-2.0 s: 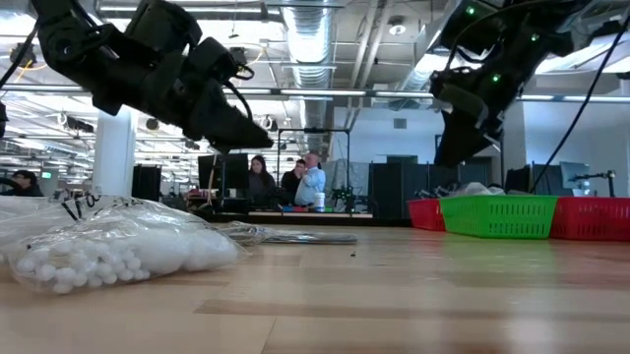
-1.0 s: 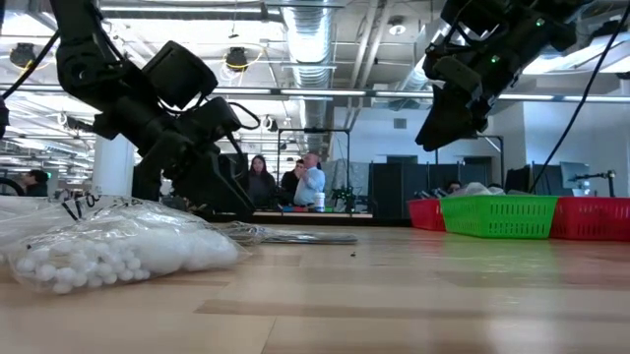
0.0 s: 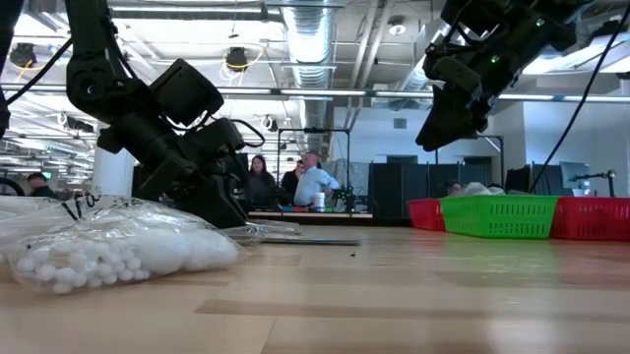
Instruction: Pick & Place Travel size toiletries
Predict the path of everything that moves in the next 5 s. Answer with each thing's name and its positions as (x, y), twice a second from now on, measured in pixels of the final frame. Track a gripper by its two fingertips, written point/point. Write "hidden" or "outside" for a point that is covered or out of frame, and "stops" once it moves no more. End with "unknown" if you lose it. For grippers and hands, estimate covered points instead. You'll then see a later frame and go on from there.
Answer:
small clear toiletry packet: (264, 231) (278, 195) (293, 132) (308, 68) (338, 43) (360, 41) (363, 38) (368, 48) (381, 75) (403, 106) (458, 154)
robot's left gripper: (241, 245)/(239, 246) (259, 201)/(257, 201) (280, 132)/(280, 131) (293, 76)/(292, 73) (328, 57)/(328, 54) (354, 53)/(355, 51) (354, 52)/(355, 50) (354, 57)/(355, 52) (342, 83)/(345, 75) (322, 119)/(322, 112) (318, 126)/(318, 119)
robot's right gripper: (418, 146)/(424, 151) (413, 142)/(420, 147) (390, 112)/(396, 121) (370, 62)/(374, 75) (366, 39)/(367, 54) (366, 27)/(367, 43) (365, 25)/(365, 32) (366, 27)/(366, 33) (370, 41)/(369, 48) (403, 90)/(404, 95) (454, 140)/(457, 143)

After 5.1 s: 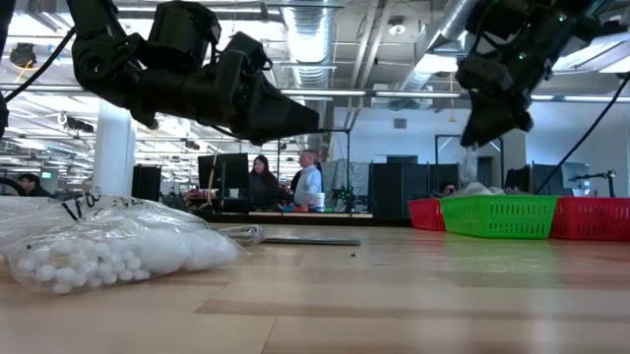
small clear toiletry packet: (470, 163) (488, 174) (492, 181) (480, 188) stops
robot's left gripper: (318, 127)/(318, 120) (317, 130)/(317, 122) (308, 142)/(308, 134) (308, 142)/(307, 135) (288, 173)/(279, 164) (268, 193)/(252, 185) (271, 208)/(265, 207) (268, 240)/(262, 243) (263, 248)/(260, 249) (260, 251)/(260, 251) (268, 229)/(268, 229)
robot's right gripper: (463, 147)/(467, 150) (493, 166)/(497, 168) (492, 166)/(498, 169) (489, 165)/(496, 168) (464, 150)/(470, 155) (456, 140)/(460, 147) (447, 133)/(452, 140) (443, 130)/(448, 138) (433, 141)/(434, 149) (407, 168)/(405, 177) (387, 147)/(384, 159)

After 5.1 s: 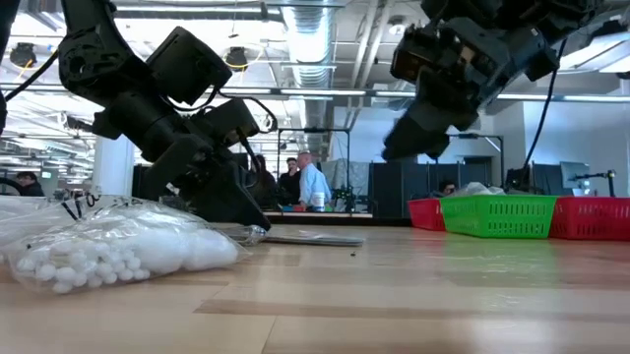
black comb in plastic wrapper: (306, 239) (310, 237) (311, 235) (310, 232) (317, 222) (362, 194) (400, 173) (426, 177) (443, 183) (452, 184) hidden
robot's left gripper: (268, 229)/(268, 229) (272, 225)/(272, 225) (275, 221)/(275, 221) (276, 220)/(276, 220) (279, 218)/(279, 218) (279, 218)/(279, 218) (279, 219)/(279, 219) (278, 219)/(278, 219) (280, 217)/(280, 217) stops
robot's right gripper: (387, 149)/(384, 161) (362, 190)/(360, 203) (341, 232)/(341, 242) (341, 245)/(341, 248) (348, 235)/(348, 235) (387, 190)/(387, 190) (423, 170)/(423, 170) (445, 174)/(445, 174) (457, 179)/(457, 179) (466, 181)/(466, 181) (456, 178)/(459, 177)

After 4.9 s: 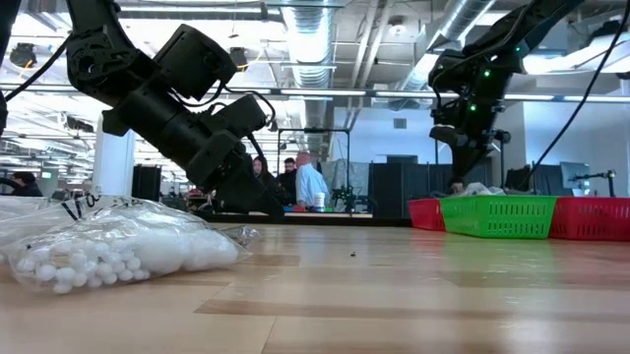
crinkled clear toiletry packet: (230, 237) (230, 237) (230, 237) (232, 237) (234, 236) (253, 217) (280, 183) (296, 92) (293, 50) (294, 42) (296, 33)
robot's left gripper: (282, 215)/(282, 215) (272, 207)/(271, 206) (252, 198)/(238, 192) (248, 218)/(231, 216) (243, 243)/(229, 246) (245, 237)/(242, 238) (301, 185)/(301, 184) (309, 77)/(310, 74) (306, 49)/(306, 45) (308, 34)/(308, 30) (309, 22)/(309, 17)
robot's right gripper: (456, 178)/(459, 178) (451, 176)/(454, 176) (440, 173)/(443, 172) (439, 172)/(442, 172) (439, 172)/(442, 172) (439, 172)/(442, 172) (392, 147)/(394, 149) (355, 95)/(356, 99) (333, 22)/(332, 27) (331, 5)/(330, 13) outside/(312, 15)

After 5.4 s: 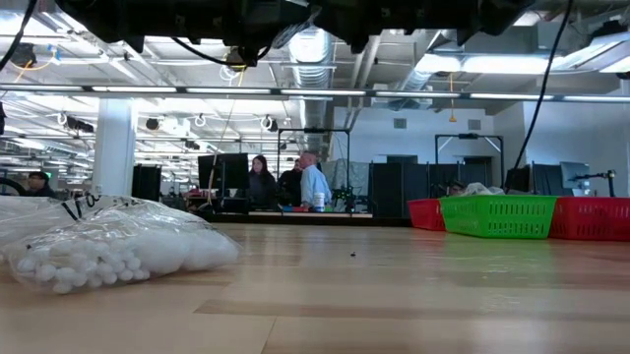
crinkled clear toiletry packet: (296, 28) (296, 31) (297, 35) (340, 63) (394, 96) (439, 131) (468, 160) (471, 181) (474, 189) stops
robot's left gripper: (309, 20)/(309, 16) (309, 22)/(309, 17) (309, 22)/(309, 14) (307, 45)/(307, 32) (299, 73)/(298, 62) (292, 85)/(289, 75) (288, 79)/(282, 68) (280, 96)/(273, 86) (276, 102)/(269, 93) (268, 116)/(260, 108) (217, 166)/(202, 159)
robot's right gripper: outside/(300, 17) (300, 5)/(300, 9) (301, 8)/(301, 12) (322, 19)/(322, 23) (383, 75)/(383, 78) (432, 125)/(434, 126) (456, 148)/(458, 148) (459, 167)/(463, 167) (456, 176)/(464, 176) (454, 183)/(464, 182) (442, 169)/(451, 169)

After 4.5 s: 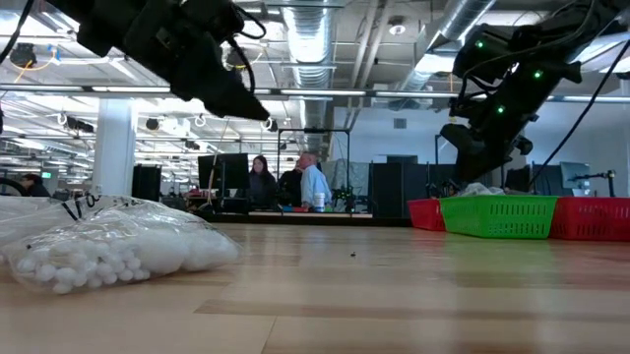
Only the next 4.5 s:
slim whitish toiletry packet: hidden hidden hidden hidden hidden hidden (241, 136) (278, 63) (290, 32) (333, 29)
robot's left gripper: (268, 116)/(260, 108) (217, 166)/(202, 159) (169, 215)/(150, 211) (162, 223)/(142, 223) (162, 241)/(146, 243) (158, 236)/(153, 237) (219, 152)/(216, 150) (266, 81)/(266, 78) (279, 45)/(279, 41) (325, 48)/(325, 45)
robot's right gripper: (454, 183)/(464, 182) (442, 169)/(451, 169) (431, 154)/(439, 155) (430, 153)/(438, 154) (430, 153)/(438, 154) (429, 152)/(437, 153) (416, 140)/(423, 142) (385, 88)/(389, 95) (376, 56)/(379, 65) (376, 52)/(377, 62)

